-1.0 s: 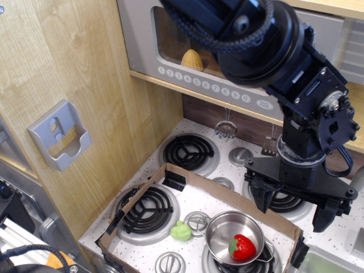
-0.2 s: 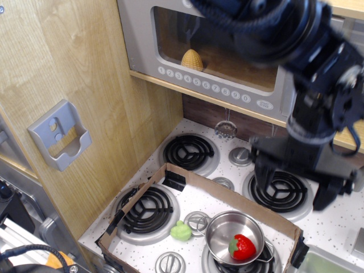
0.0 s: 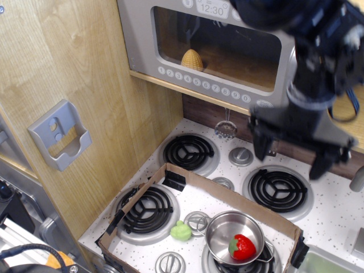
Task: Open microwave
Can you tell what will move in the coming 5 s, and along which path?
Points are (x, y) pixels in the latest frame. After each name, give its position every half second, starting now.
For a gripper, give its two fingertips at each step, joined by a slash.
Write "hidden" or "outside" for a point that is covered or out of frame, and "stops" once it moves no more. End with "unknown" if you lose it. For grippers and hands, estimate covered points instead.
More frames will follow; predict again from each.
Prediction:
grey microwave door: (226, 55) (226, 55) (226, 55) (226, 55) (226, 55) (221, 61) (216, 68) stops
black two-finger gripper: (260, 160)/(313, 179) (258, 122)/(309, 139) (257, 84)/(304, 100) (264, 83)/(309, 97) (270, 78)/(307, 90) (254, 107)/(291, 115) (238, 135)/(276, 141) (273, 203)/(329, 213) (344, 183)/(363, 202) (331, 131)/(360, 151) (301, 120)/(340, 150)

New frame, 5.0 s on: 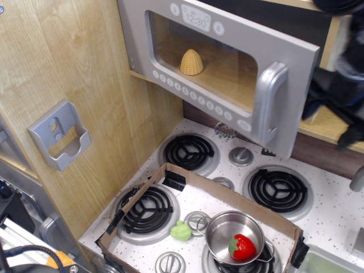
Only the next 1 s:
grey microwave door: (218, 67) (201, 79) (162, 100)
black two-finger gripper: (301, 120)/(340, 150) (259, 135)/(289, 160) (195, 166)/(238, 185)

